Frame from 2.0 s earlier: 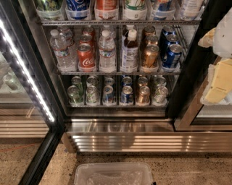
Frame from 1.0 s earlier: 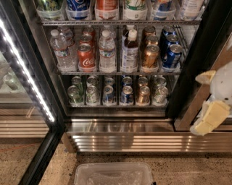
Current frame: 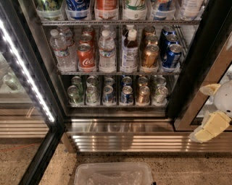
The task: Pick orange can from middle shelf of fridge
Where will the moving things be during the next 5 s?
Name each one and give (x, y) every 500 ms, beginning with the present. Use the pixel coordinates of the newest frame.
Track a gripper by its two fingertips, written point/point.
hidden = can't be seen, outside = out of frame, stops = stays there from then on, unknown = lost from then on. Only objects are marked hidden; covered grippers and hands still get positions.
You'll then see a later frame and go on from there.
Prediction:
orange can: (150, 57) (150, 57) (150, 57) (150, 57) (150, 57) (150, 57) (150, 57) (148, 55) (146, 55) stops
robot gripper with yellow fingers: (200, 89)/(190, 138) (192, 83)/(180, 125) (190, 73)/(172, 112) (184, 73)/(166, 111) (166, 71)/(150, 106) (158, 69)/(144, 98) (153, 75)/(143, 92) (152, 64)/(140, 90) (152, 59)/(139, 86) (153, 57)/(140, 82) (154, 55)/(141, 79)

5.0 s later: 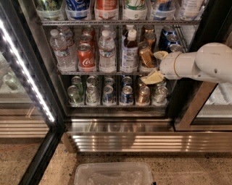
orange can: (146, 55) (146, 55) (145, 55) (145, 55) (145, 55) (145, 55) (145, 55) (144, 54) (144, 53) (144, 51) (148, 47)
orange can: (148, 46) (148, 46) (148, 46) (147, 46) (147, 46) (147, 46) (147, 46) (148, 47) (150, 48) (150, 50) (150, 56)
orange can: (147, 38) (147, 38) (147, 38) (147, 38) (147, 38) (147, 38) (147, 38) (147, 39) (148, 39) (148, 40) (148, 43)
robot gripper with yellow fingers: (154, 55)/(141, 79) (155, 51)/(140, 75) (153, 48)/(138, 70) (150, 49)/(135, 70) (150, 50)/(135, 69) (150, 50)/(135, 69) (150, 50)/(135, 69) (149, 47)/(136, 65) (149, 44)/(136, 60) (149, 42)/(136, 58) (153, 38)/(138, 53)

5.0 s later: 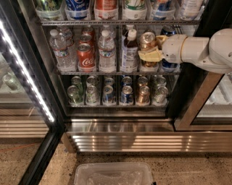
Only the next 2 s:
orange can: (148, 47) (151, 50) (160, 58) (159, 62) (158, 74)
orange can: (148, 43) (148, 43) (149, 48) stops
robot gripper with yellow fingers: (153, 38)/(138, 53) (157, 40)/(141, 55) (165, 48)/(149, 62) (165, 52)/(148, 66) (163, 64)/(145, 77)

